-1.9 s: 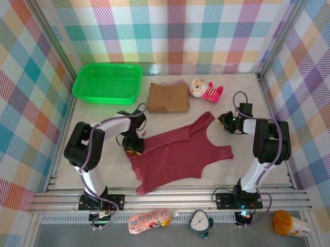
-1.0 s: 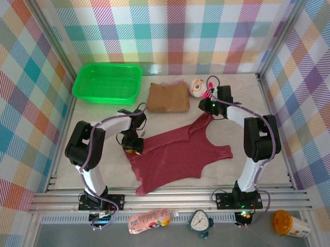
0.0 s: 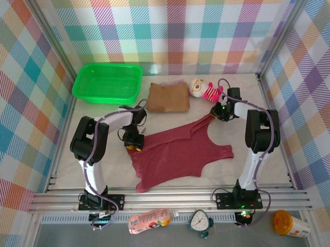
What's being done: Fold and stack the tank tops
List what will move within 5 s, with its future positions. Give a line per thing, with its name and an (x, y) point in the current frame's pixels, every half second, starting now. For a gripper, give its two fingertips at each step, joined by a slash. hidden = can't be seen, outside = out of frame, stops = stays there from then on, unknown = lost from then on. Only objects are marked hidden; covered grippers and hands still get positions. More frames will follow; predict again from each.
maroon tank top: (174, 153) (172, 143) (172, 143) (172, 143) (171, 143) (173, 143) (173, 140) (173, 140) (172, 141) stops
robot's left gripper: (133, 149)/(138, 150) (133, 130)/(139, 131) (125, 155)/(134, 154) (129, 175)/(137, 172) (130, 175)/(133, 175) (134, 170)/(134, 170) (134, 162)/(135, 161) (130, 174)/(130, 173) (132, 171)/(133, 170) (130, 166)/(132, 165) (128, 159)/(133, 157)
robot's right gripper: (212, 114)/(213, 115) (210, 108)/(213, 110) (192, 131)/(198, 126) (191, 167)/(192, 158) (189, 168)/(189, 162) (191, 163)/(191, 162) (190, 153)/(190, 153) (189, 157)/(189, 156) (186, 158)/(186, 157) (186, 154)/(186, 154) (185, 153)/(186, 152)

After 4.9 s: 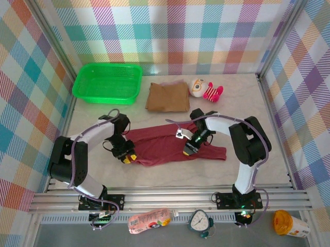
robot's left gripper: (130, 162)/(133, 159) (131, 159)/(141, 158) (131, 161)/(139, 164) (128, 154)/(136, 156) (129, 160)/(134, 162) (117, 157)/(124, 159) (125, 155)/(134, 156) (132, 166)/(140, 166) (128, 163)/(136, 163) (126, 146)/(134, 146) (130, 150)/(138, 150)
robot's right gripper: (185, 153)/(185, 153) (185, 153)/(186, 152) (186, 153)/(186, 152) (186, 153)/(186, 153) (190, 149)/(192, 147) (210, 164)/(214, 156) (217, 167)/(220, 158) (219, 162)/(219, 161) (213, 150)/(214, 150) (213, 150)/(214, 147) (220, 145)/(224, 140)

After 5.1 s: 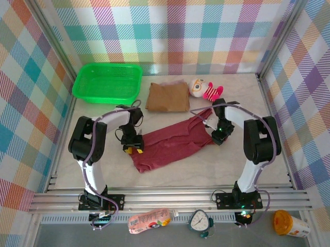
maroon tank top: (174, 142) (174, 141) (173, 141) (173, 141) (174, 141) (180, 140) (183, 139) (184, 138) (183, 138) (183, 137) (179, 138)
robot's left gripper: (132, 153)/(140, 153) (122, 144)/(132, 143) (125, 147)/(134, 146) (125, 147)/(133, 146) (128, 146)/(128, 146) (147, 130)/(148, 130) (168, 127)/(170, 127) (167, 121)/(176, 121) (147, 129)/(157, 129) (152, 136)/(160, 135) (151, 134)/(151, 134)
robot's right gripper: (219, 143)/(224, 137) (184, 144)/(190, 134) (141, 175)/(144, 163) (139, 172)/(141, 161) (139, 167)/(140, 165) (159, 156)/(160, 155) (181, 150)/(183, 150) (192, 149)/(197, 149) (177, 151)/(184, 146) (170, 166)/(175, 157) (167, 161)/(168, 159)

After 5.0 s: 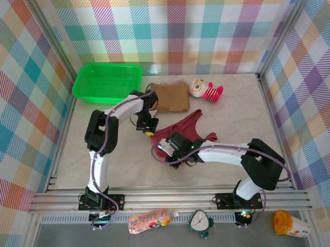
maroon tank top: (179, 138) (170, 142) (170, 142) (176, 137) (179, 137) (179, 137) (179, 140) (178, 142) (178, 144) (178, 145) (175, 130)
robot's left gripper: (151, 134)/(151, 134) (140, 128)/(140, 128) (158, 118)/(159, 118) (169, 115)/(170, 115) (174, 112)/(181, 111) (158, 127)/(166, 128) (157, 137)/(164, 137) (154, 148)/(163, 148) (158, 141)/(167, 140) (162, 142)/(164, 142) (167, 128)/(167, 128)
robot's right gripper: (167, 161)/(168, 159) (161, 156)/(162, 155) (175, 146)/(177, 147) (187, 140)/(190, 141) (201, 139)/(204, 141) (193, 142)/(202, 144) (193, 147)/(199, 148) (194, 141)/(202, 142) (189, 149)/(198, 150) (190, 150)/(198, 150) (189, 142)/(190, 141)

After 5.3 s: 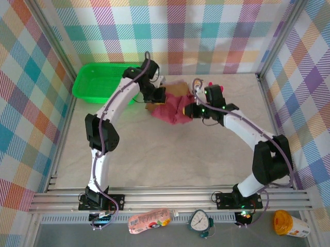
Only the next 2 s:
maroon tank top: (172, 108) (169, 101) (168, 96) stops
robot's left gripper: (163, 103)/(163, 103) (152, 90)/(153, 90) (148, 96)/(154, 95) (134, 89)/(146, 88) (115, 129)/(132, 128)
robot's right gripper: (184, 111)/(185, 111) (178, 89)/(179, 89) (180, 98)/(184, 99) (203, 91)/(212, 92) (215, 117)/(230, 118)

